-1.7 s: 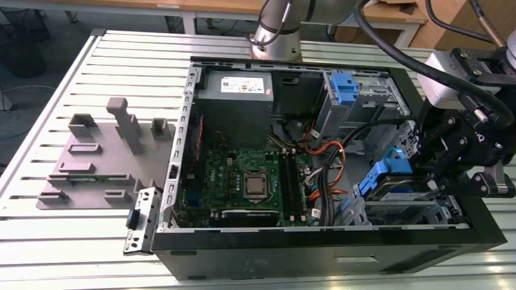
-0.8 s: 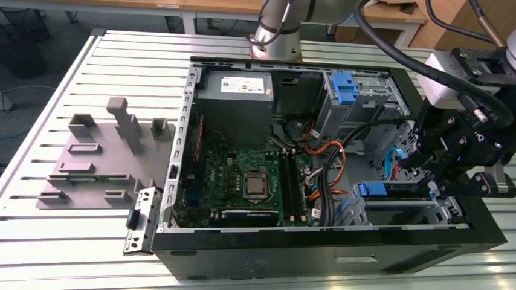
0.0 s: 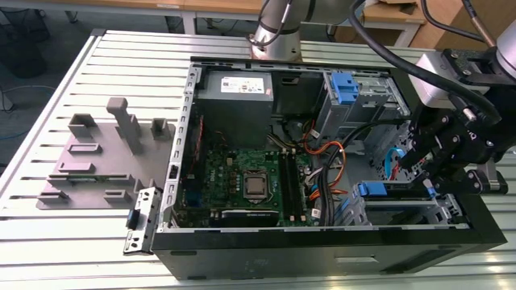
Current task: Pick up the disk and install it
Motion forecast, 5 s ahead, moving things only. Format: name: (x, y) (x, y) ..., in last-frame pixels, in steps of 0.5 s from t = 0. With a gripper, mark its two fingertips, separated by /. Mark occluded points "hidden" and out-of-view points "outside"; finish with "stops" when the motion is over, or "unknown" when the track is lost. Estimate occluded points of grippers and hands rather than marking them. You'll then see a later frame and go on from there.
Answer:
gripper: (408, 163)/(417, 185) (408, 163)/(417, 184) (408, 163)/(416, 184) (409, 161)/(418, 183) (410, 160)/(419, 182) (410, 160)/(419, 182) (409, 159)/(418, 180) (409, 159)/(418, 180) (409, 157)/(417, 179) (407, 154)/(416, 175) (405, 151)/(414, 172)

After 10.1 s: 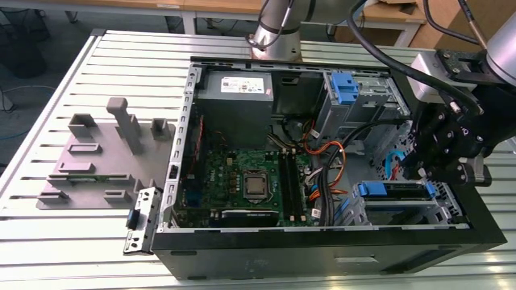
gripper: (410, 163)/(414, 177) (411, 168)/(412, 172) (411, 168)/(412, 172) (412, 168)/(413, 172) (410, 169)/(411, 173) (408, 172)/(409, 175) (407, 173)/(409, 177) stops

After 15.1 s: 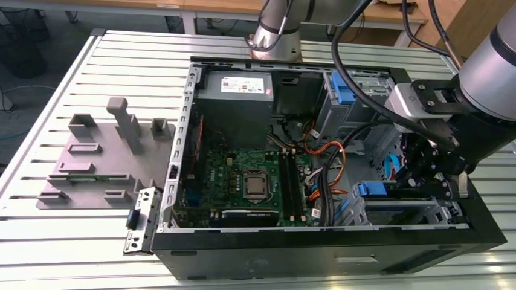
gripper: (404, 180)/(405, 183) (403, 180)/(404, 184) (403, 181)/(404, 184) (403, 181)/(404, 185) (402, 179)/(405, 187) (401, 177)/(406, 189) (403, 175)/(408, 187) (405, 172)/(410, 184) (408, 169)/(413, 181) (408, 168)/(413, 181) (403, 169)/(408, 181)

